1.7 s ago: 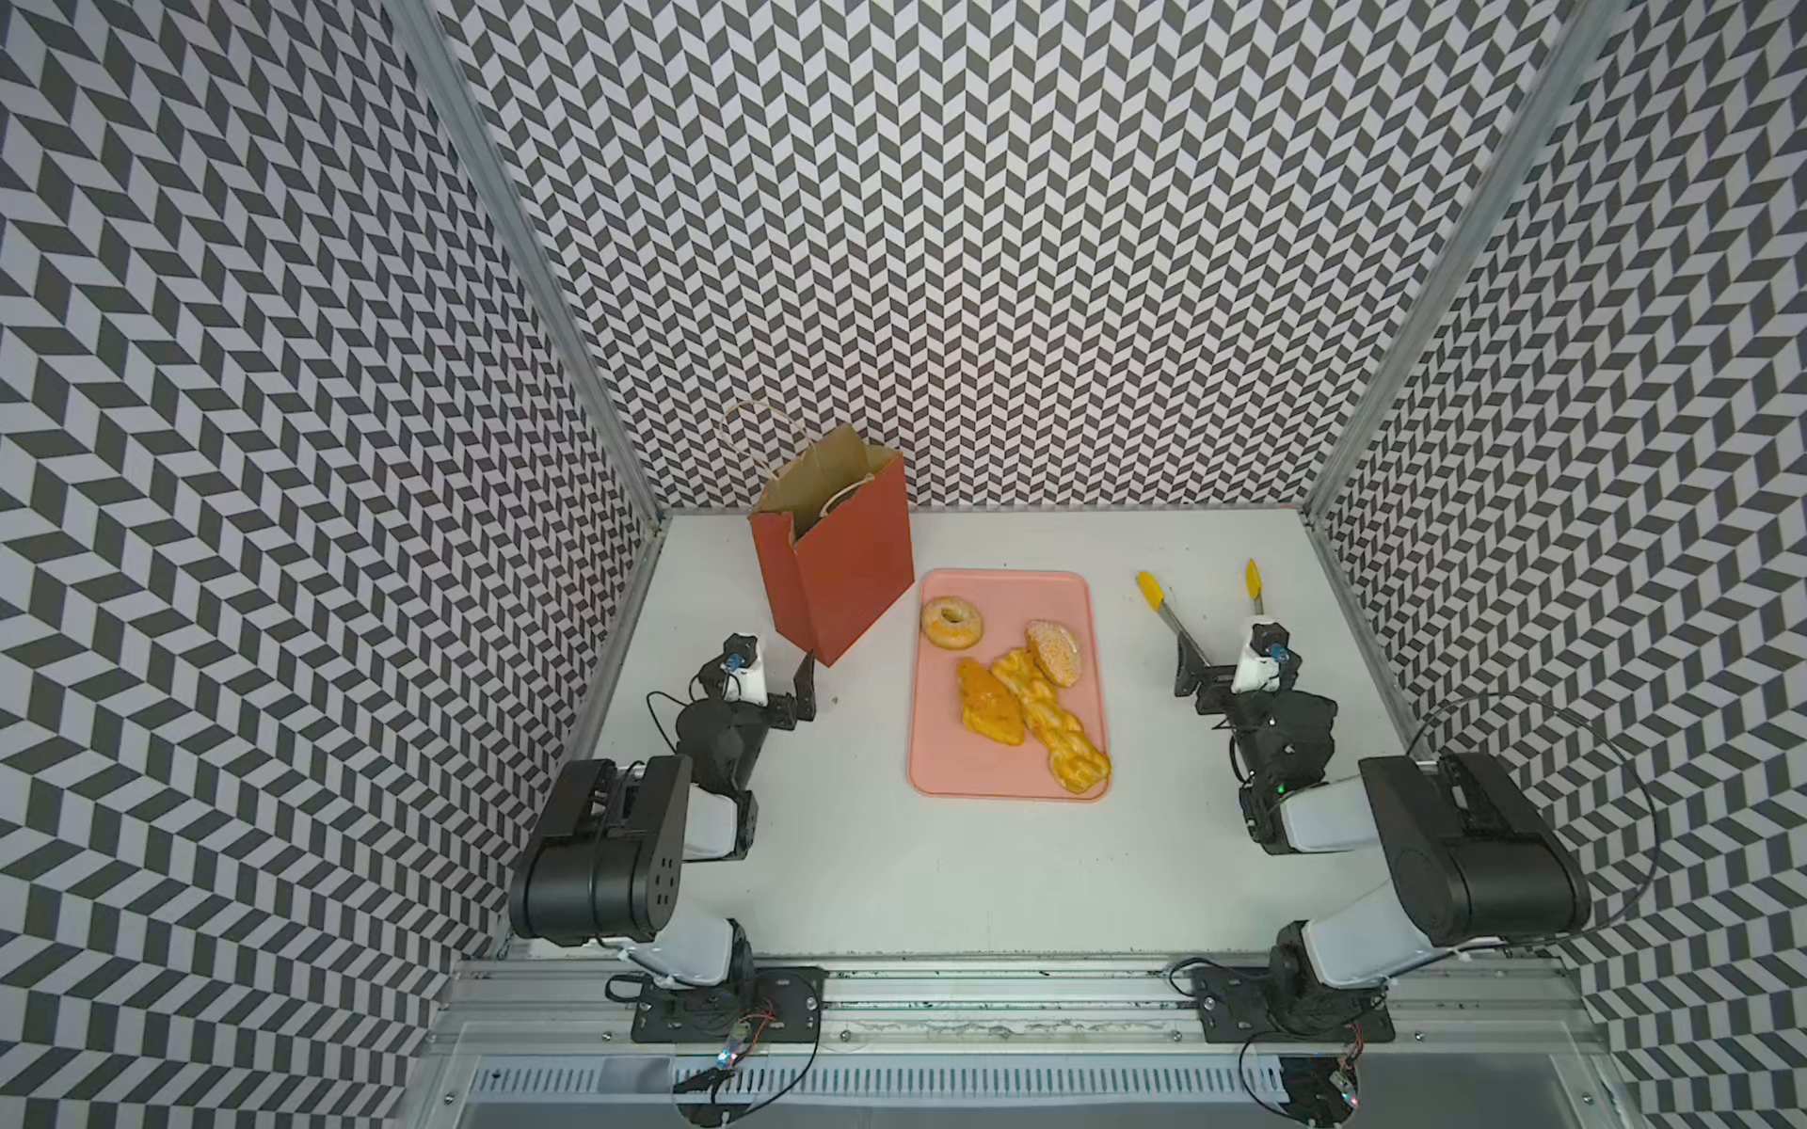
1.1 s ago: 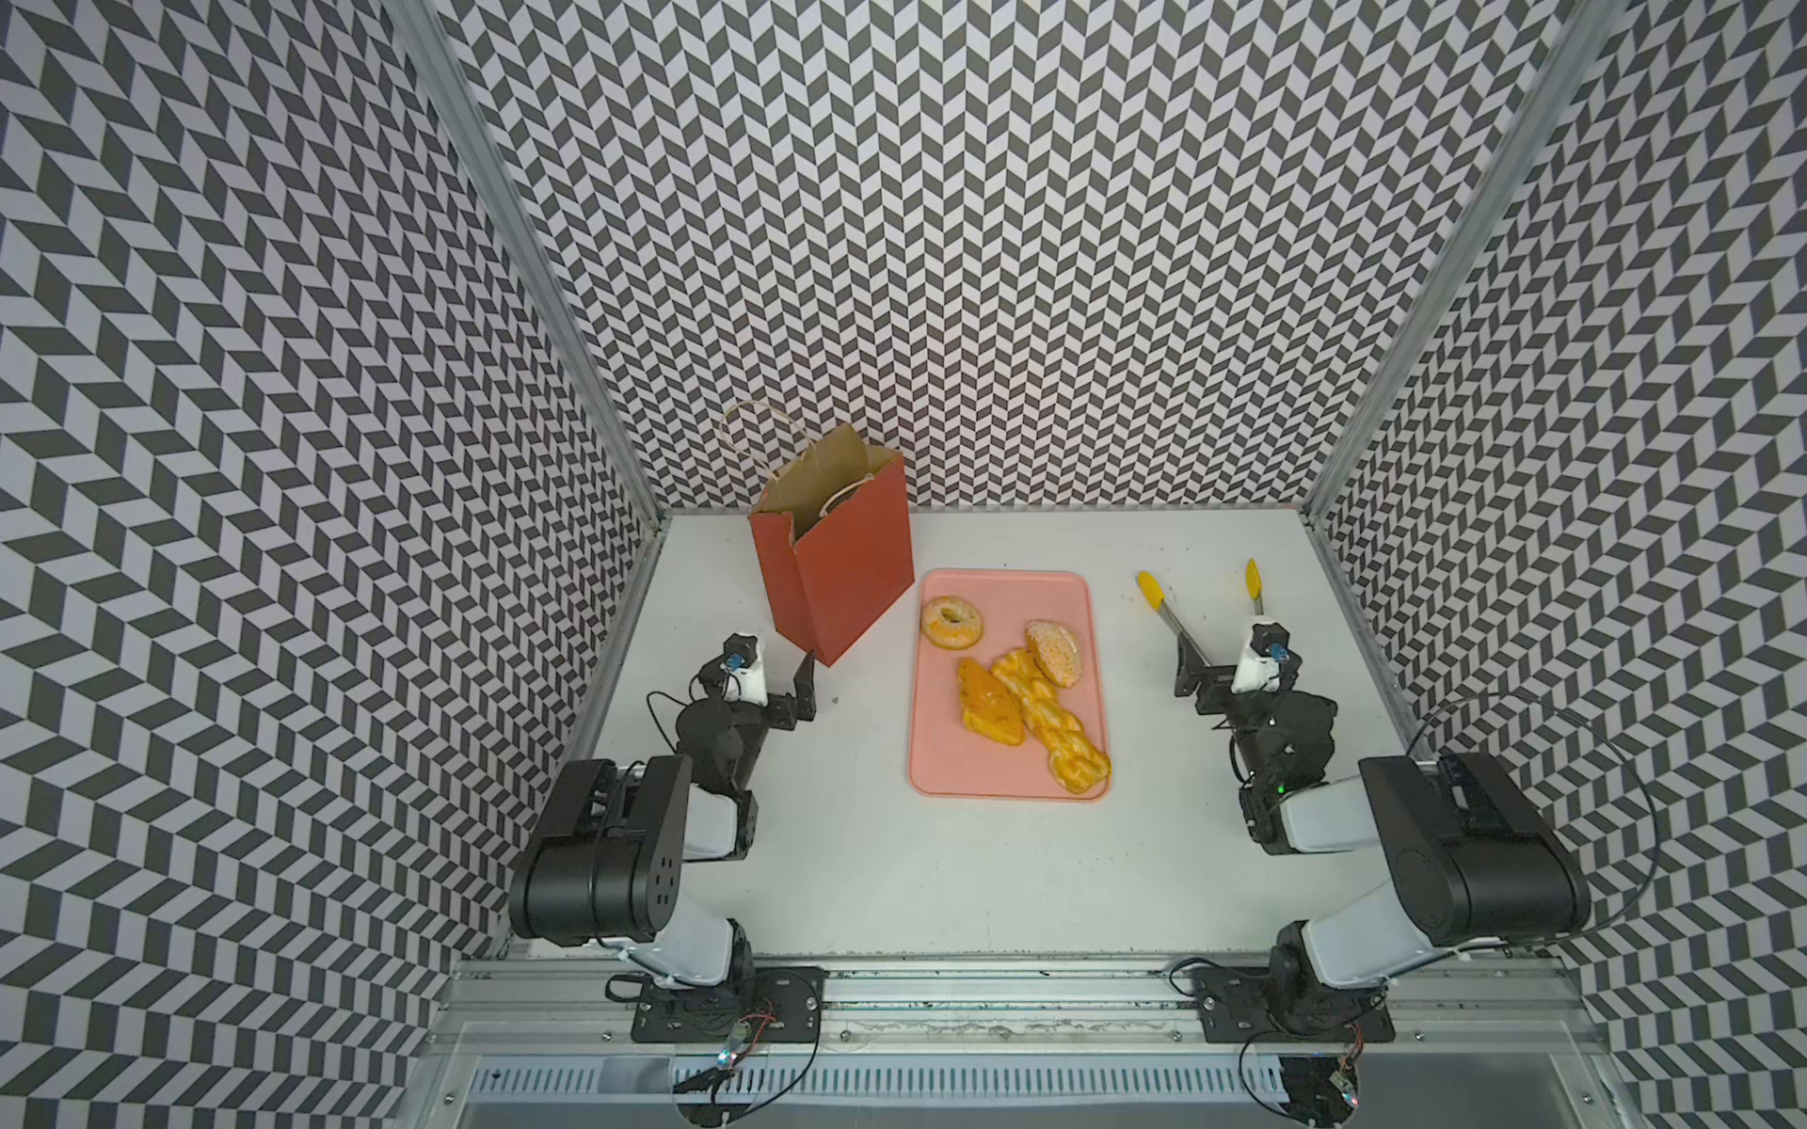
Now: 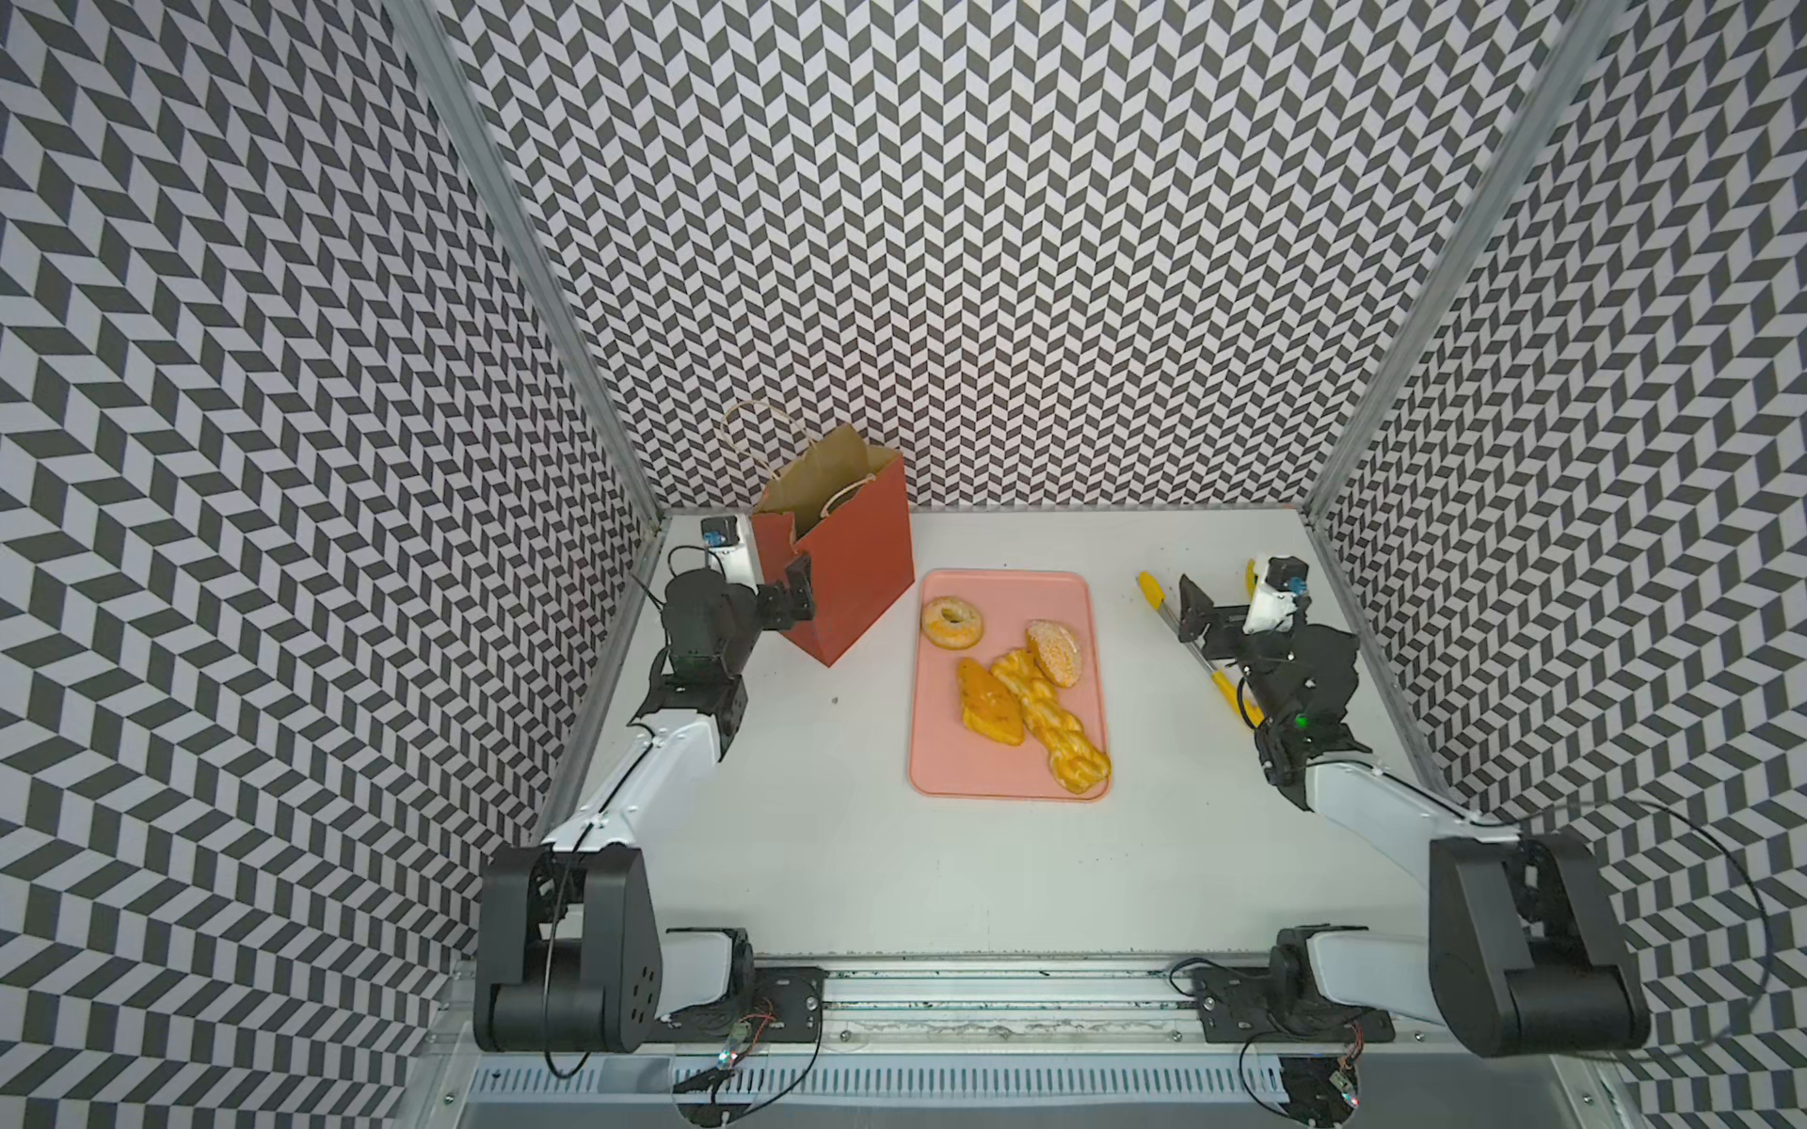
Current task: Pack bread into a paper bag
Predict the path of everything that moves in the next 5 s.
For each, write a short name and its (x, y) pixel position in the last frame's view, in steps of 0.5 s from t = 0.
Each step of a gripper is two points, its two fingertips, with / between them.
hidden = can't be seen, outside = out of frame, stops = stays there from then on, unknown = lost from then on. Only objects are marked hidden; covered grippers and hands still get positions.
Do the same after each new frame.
red paper bag: (833, 550) (833, 550) (833, 550) (833, 550) (833, 550) (833, 550) (832, 551) (831, 553) (836, 560) (839, 595) (841, 629)
robot's left gripper: (741, 560)/(810, 557) (688, 560)/(764, 537) (674, 471)/(762, 453) (672, 444)/(761, 435) (680, 471)/(751, 465) (735, 491)/(792, 488) (756, 497)/(801, 495) (779, 489)/(786, 489) (788, 510)/(793, 510) (776, 577)/(781, 576) (784, 586)/(790, 585)
robot's right gripper: (1181, 579)/(1251, 576) (1198, 608)/(1256, 639) (1153, 656)/(1209, 682) (1142, 671)/(1198, 697) (1138, 666)/(1192, 690) stops

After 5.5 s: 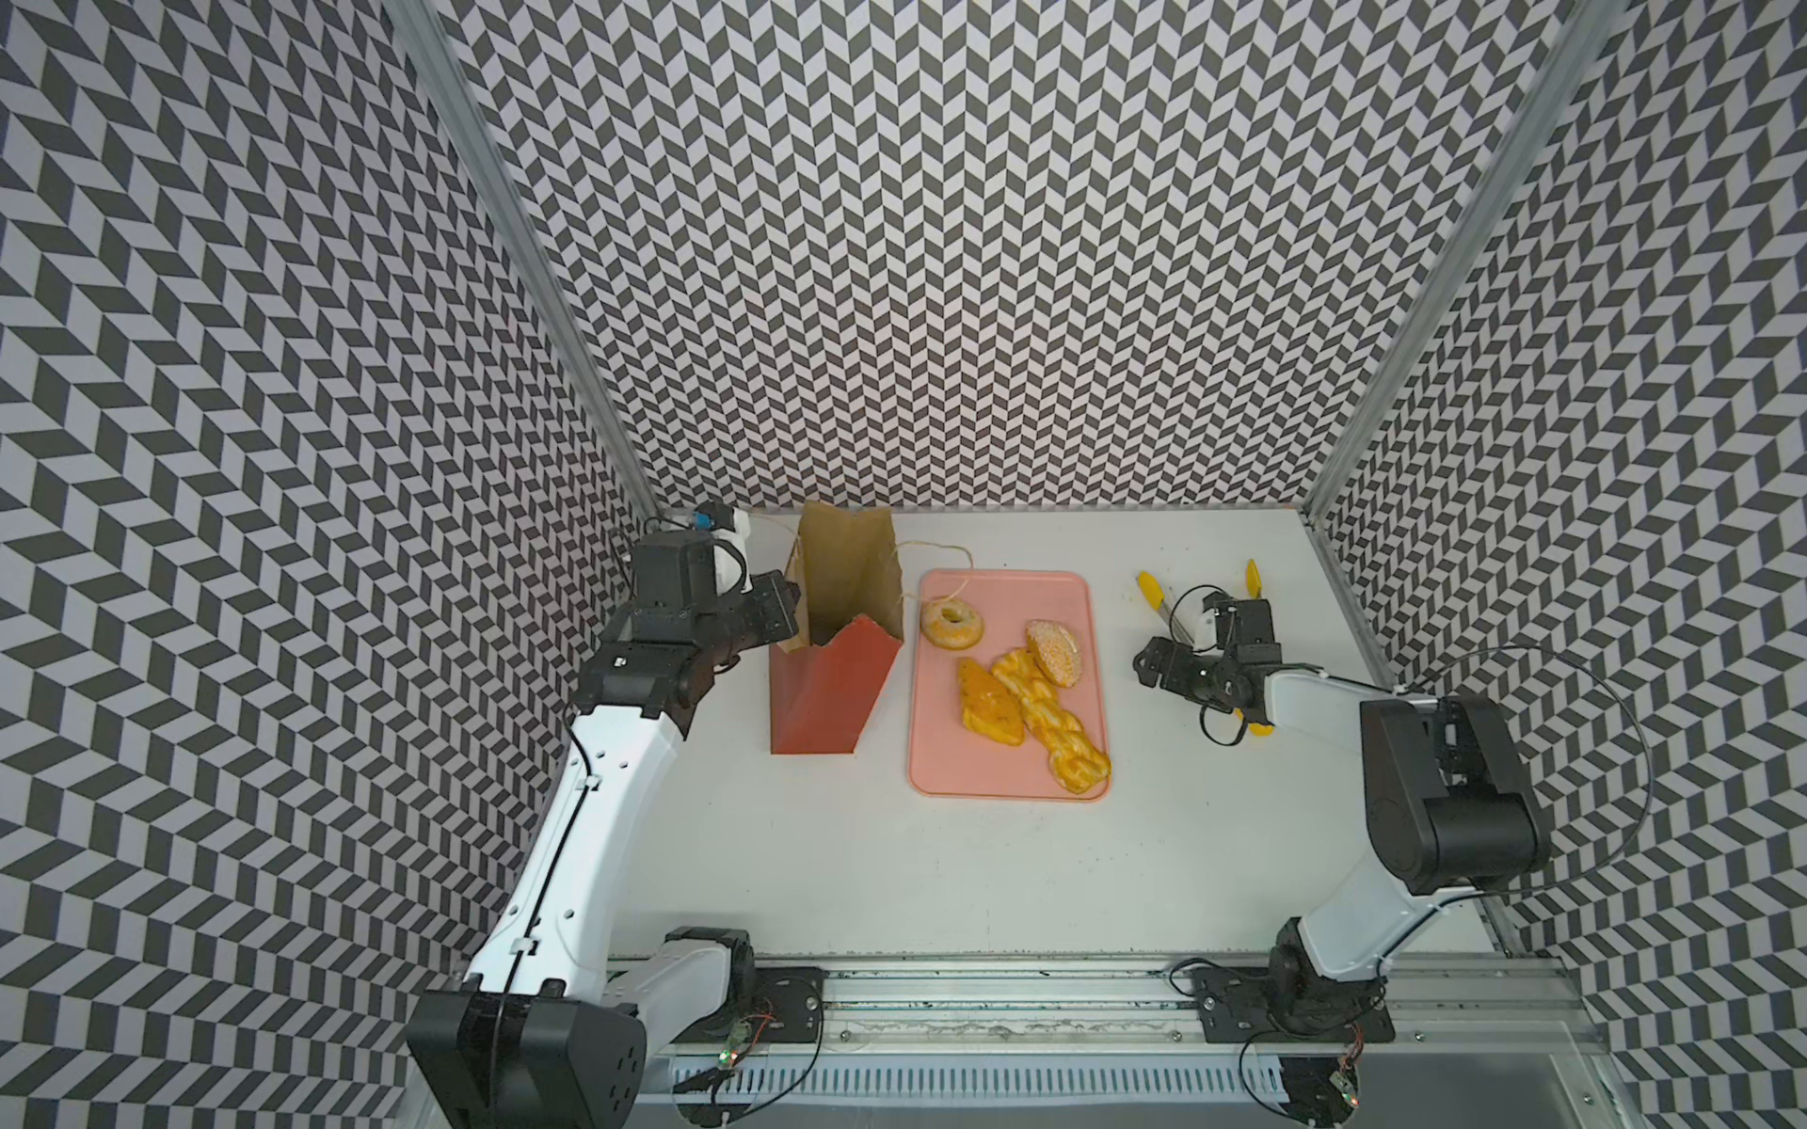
robot's left gripper: (795, 591)/(800, 589) (797, 586)/(803, 585) (799, 589)/(805, 588) (800, 591)/(805, 590) (796, 590)/(807, 589) (779, 589)/(805, 585) (746, 593)/(797, 585) (692, 599)/(759, 583) (642, 618)/(708, 580) (626, 599)/(696, 561) (632, 598)/(704, 563)
robot's right gripper: (1134, 662)/(1185, 682) (1161, 685)/(1163, 686) (1174, 661)/(1176, 662) (1201, 663)/(1225, 673) (1205, 672)/(1231, 683) (1202, 673)/(1227, 684) (1199, 673)/(1224, 683) (1196, 673)/(1222, 684) (1204, 655)/(1245, 672) (1240, 678)/(1284, 699) (1240, 682)/(1274, 700)

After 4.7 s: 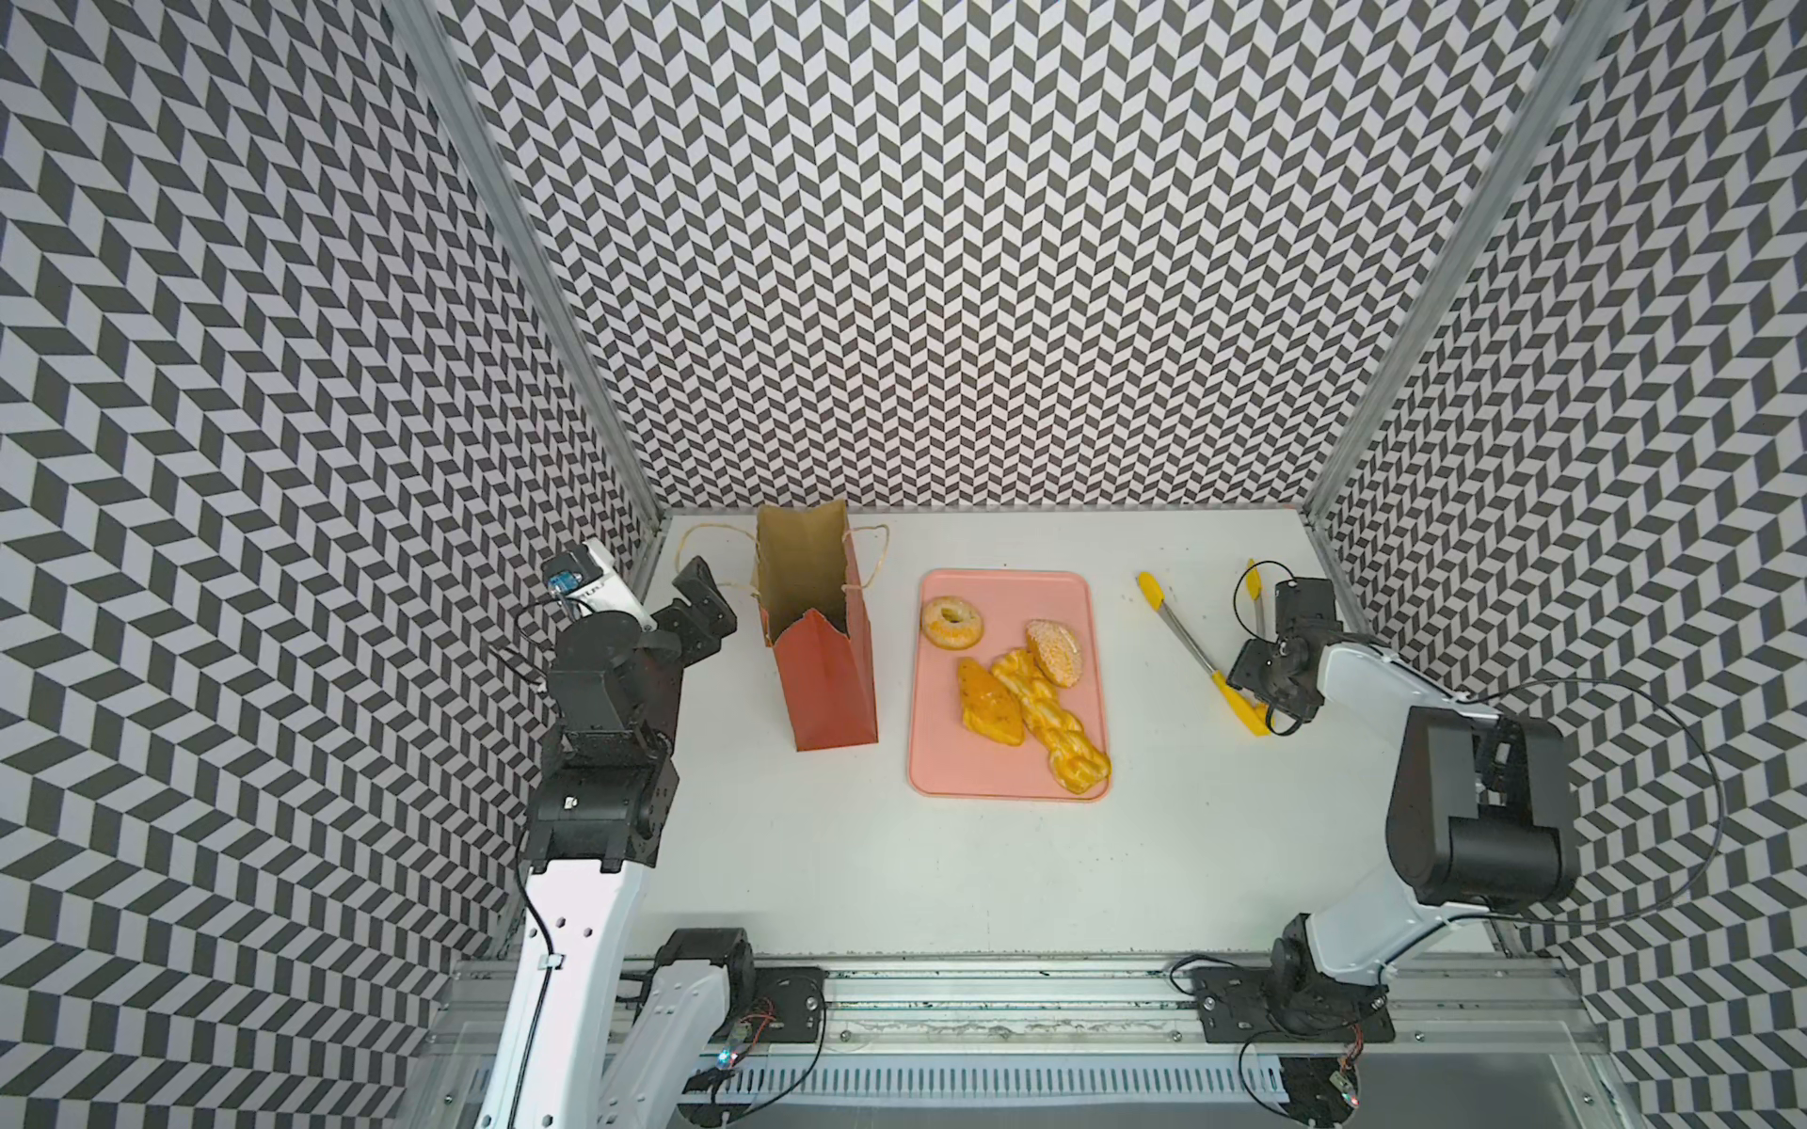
yellow-tipped metal tongs: (1228, 646) (1228, 646) (1217, 644) (1190, 636) (1189, 635) (1189, 635) (1189, 635) (1186, 635) (1186, 633) (1152, 636) (1128, 656)
robot's right gripper: (1241, 677)/(1284, 699) (1238, 676)/(1269, 692) (1221, 650)/(1251, 663) (1177, 653)/(1219, 670) (1154, 651)/(1210, 668) (1161, 664)/(1221, 682) (1155, 665)/(1213, 681) (1156, 663)/(1208, 677) (1166, 661)/(1189, 668) (1142, 683)/(1166, 687) (1112, 695)/(1137, 698)

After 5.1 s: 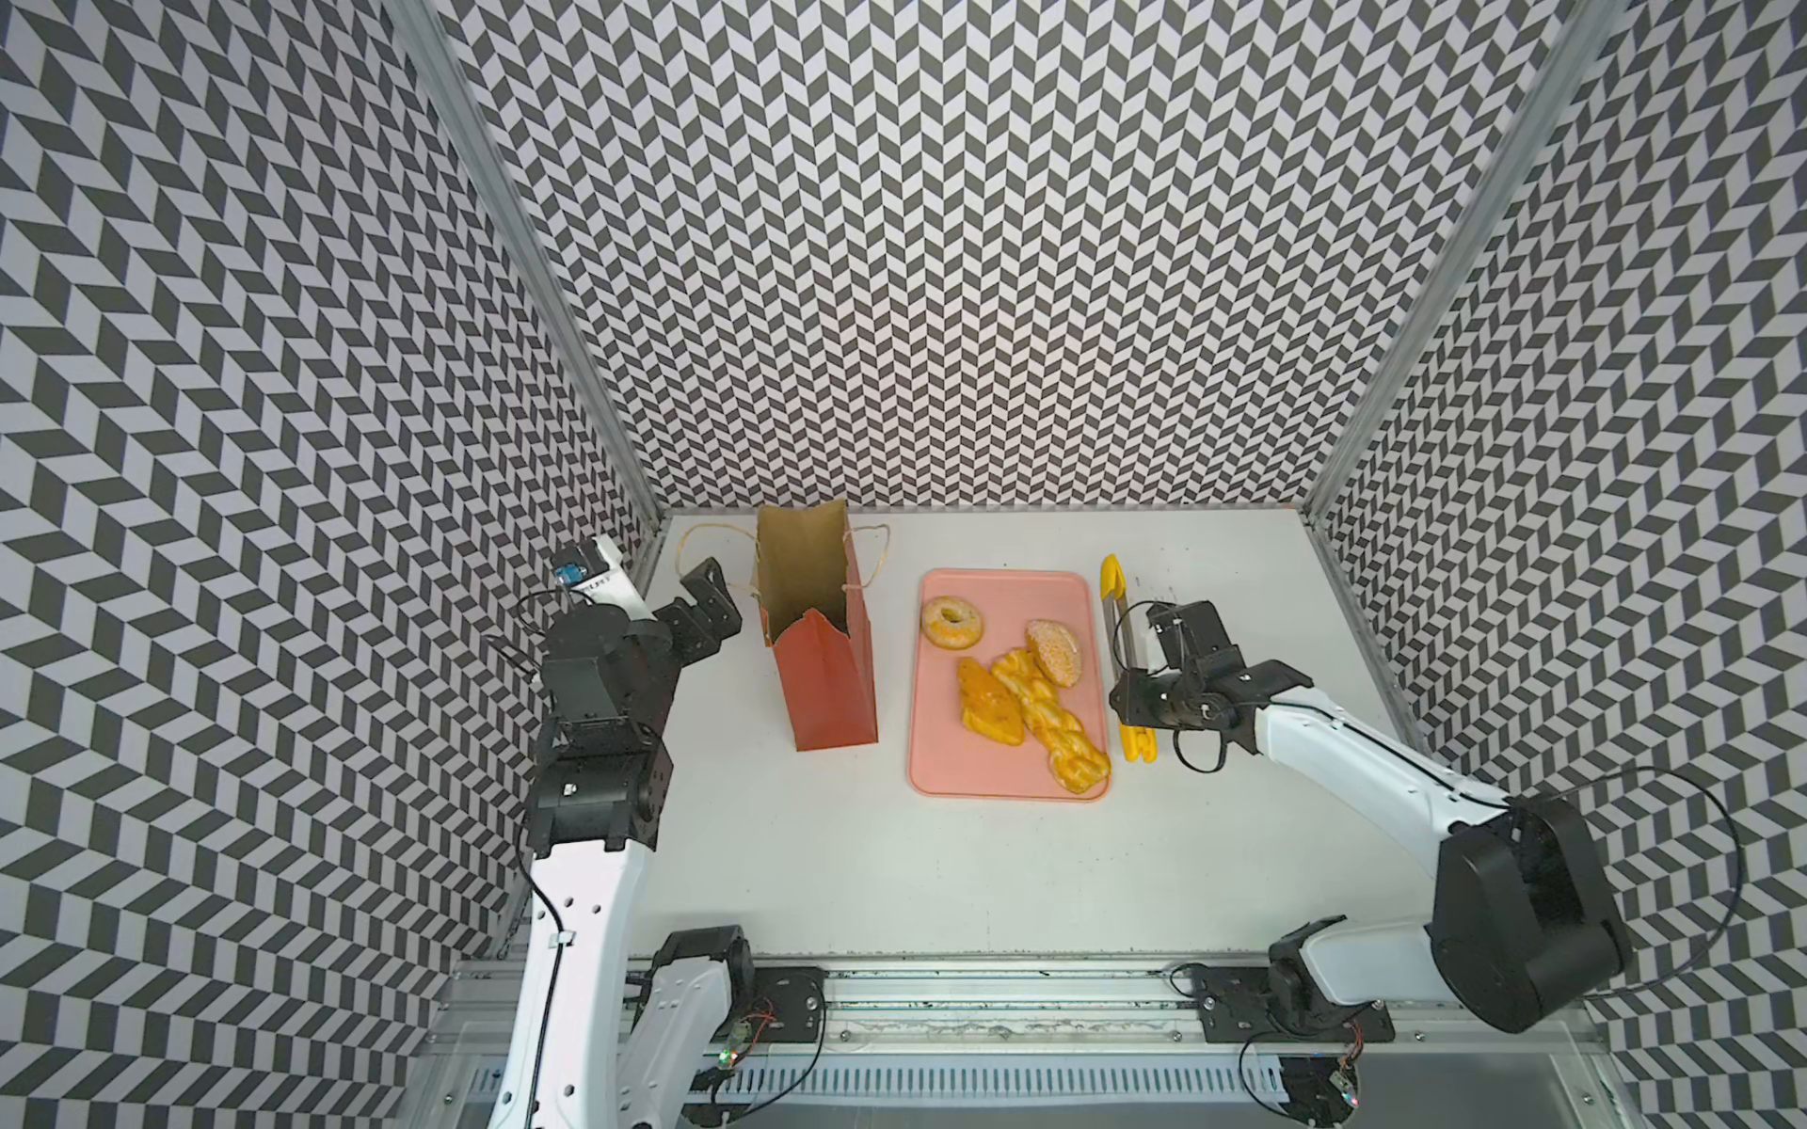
yellow-tipped metal tongs: (1126, 660) (1093, 685) (1082, 694) (1083, 690) (1088, 687) (1096, 692) (1099, 697) (1101, 700) (1101, 711) (1098, 703) (1083, 655)
pale oval bread piece: (1053, 652) (1053, 652) (1053, 652) (1055, 652) (1063, 652) (1073, 649) (1076, 646) (1076, 646) (1073, 646) (1073, 641) (1050, 593)
robot's right gripper: (1111, 700)/(1135, 702) (1077, 726)/(1100, 726) (1074, 732)/(1099, 731) (1072, 729)/(1105, 728) (1081, 721)/(1116, 721) (1083, 730)/(1118, 730) (1081, 739)/(1118, 739) (1085, 742)/(1121, 743) (1090, 749)/(1126, 750) (1090, 737)/(1120, 738) (1083, 689)/(1113, 688)

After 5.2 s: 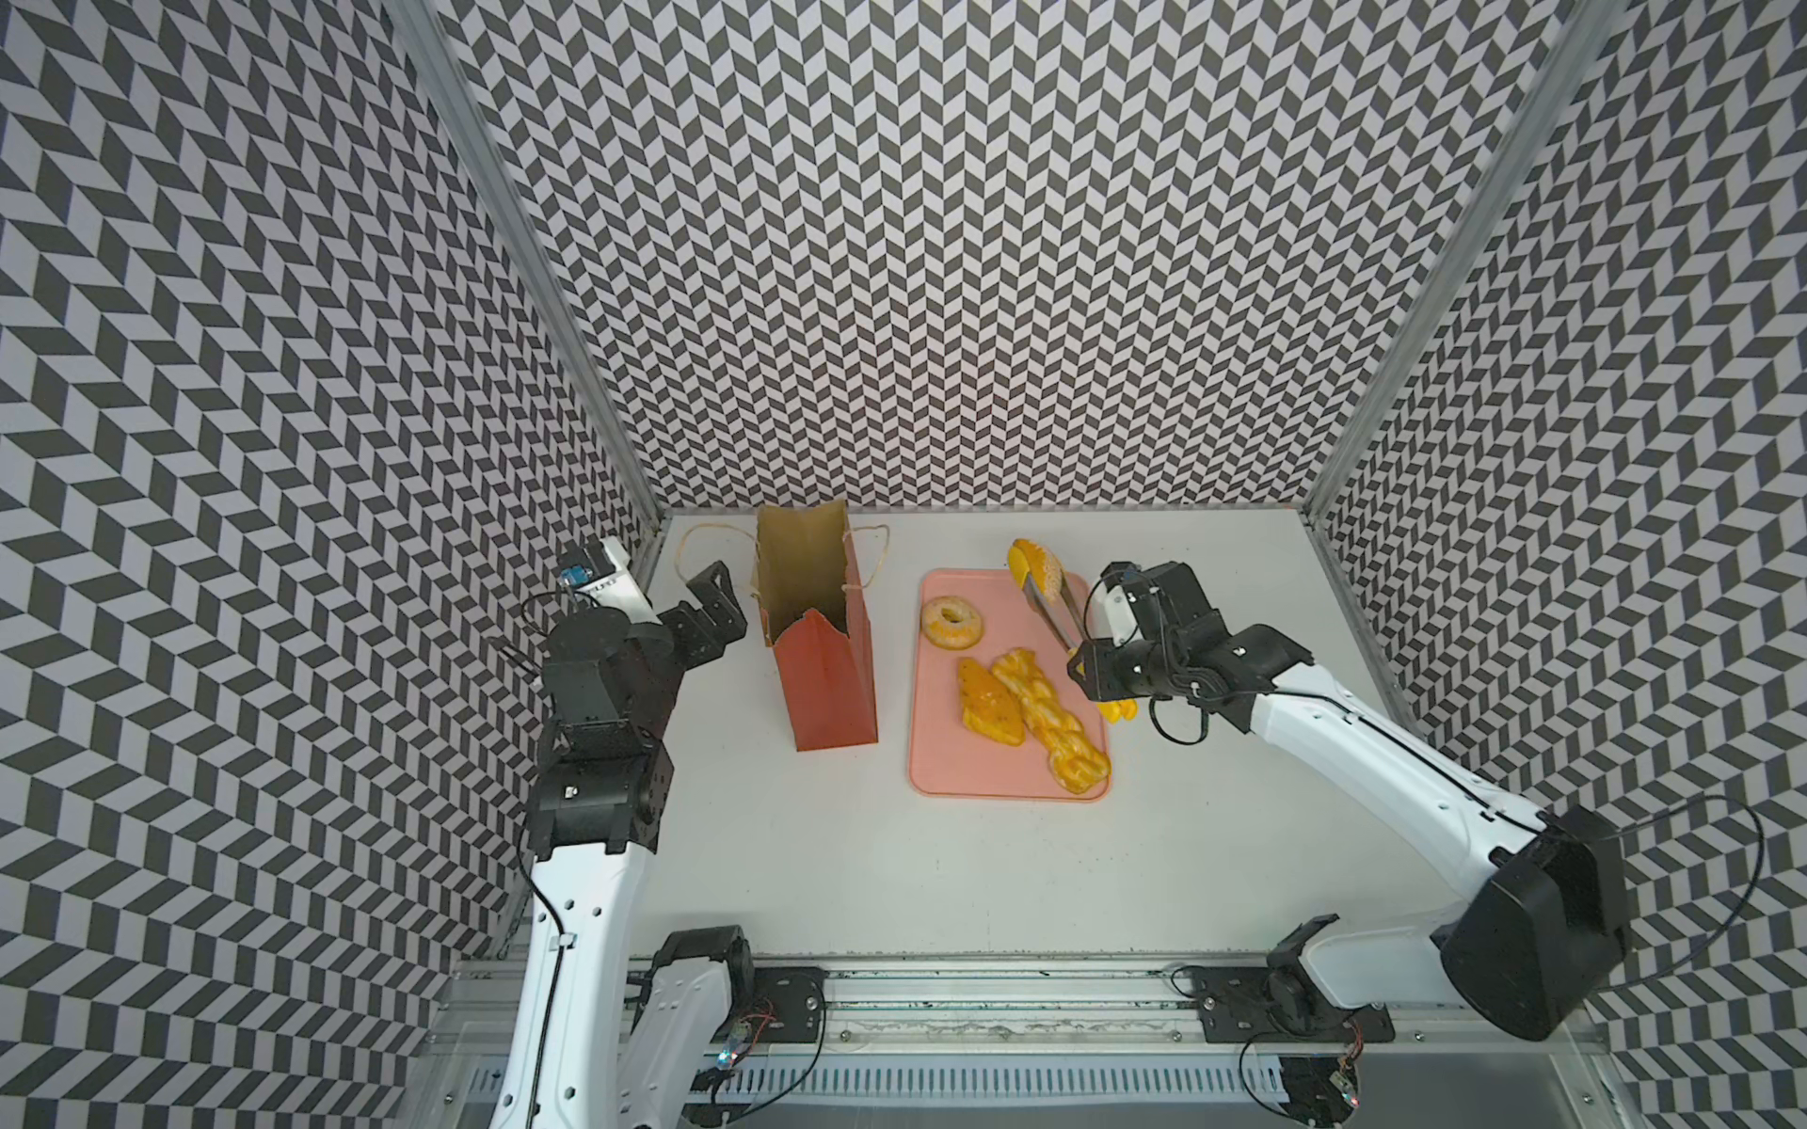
yellow-tipped metal tongs: (1076, 632) (1028, 536) (941, 526) (883, 546) (872, 588) (872, 591) (872, 589) (872, 554) (935, 536) (1019, 575) (1017, 630)
pale oval bread piece: (1039, 570) (980, 466) (884, 455) (817, 482) (803, 535) (805, 543) (805, 545) hidden hidden hidden hidden
robot's right gripper: (1069, 669)/(1098, 667) (1028, 584)/(1056, 579) (957, 583)/(982, 570) (907, 593)/(930, 574) (901, 635)/(923, 618) (898, 640)/(921, 624) (894, 639)/(924, 618) (896, 607)/(921, 591) (953, 544)/(985, 531) (1018, 612)/(1048, 604) (1007, 661)/(1040, 651)

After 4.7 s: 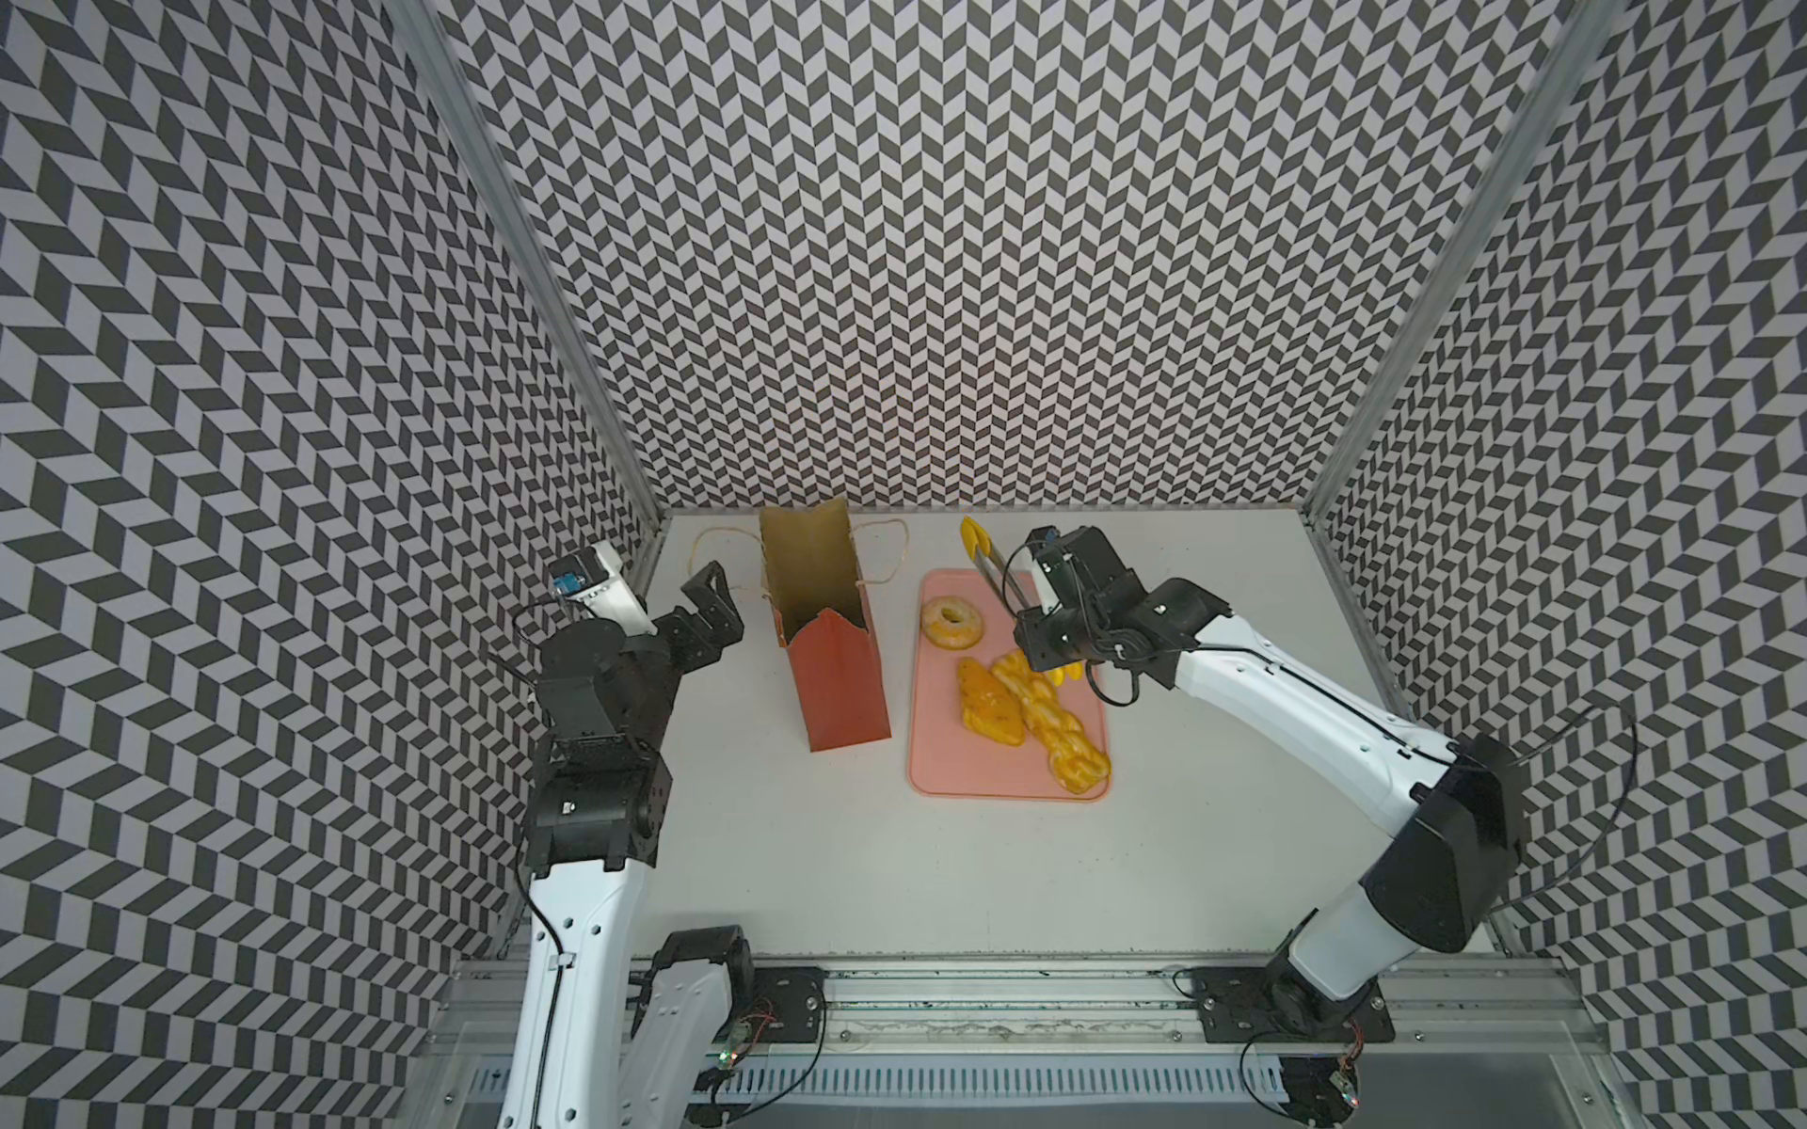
yellow-tipped metal tongs: (1019, 601) (1016, 649) (1010, 676) (1003, 677) (1000, 677) (1002, 677) (1000, 653) (995, 554) (970, 518) (930, 543) (908, 581)
ring-shaped bread: (952, 624) (952, 624) (952, 624) (952, 624) (952, 624) (952, 626) (947, 599) (941, 487) (903, 445) (839, 476) (811, 524)
robot's right gripper: (1018, 635)/(1046, 627) (1003, 673)/(1039, 663) (1001, 704)/(1039, 692) (997, 712)/(1035, 701) (991, 716)/(1028, 704) (995, 713)/(1025, 704) (999, 693)/(1029, 685) (997, 600)/(1029, 592) (991, 564)/(1021, 552) (970, 592)/(993, 574) (950, 638)/(969, 619)

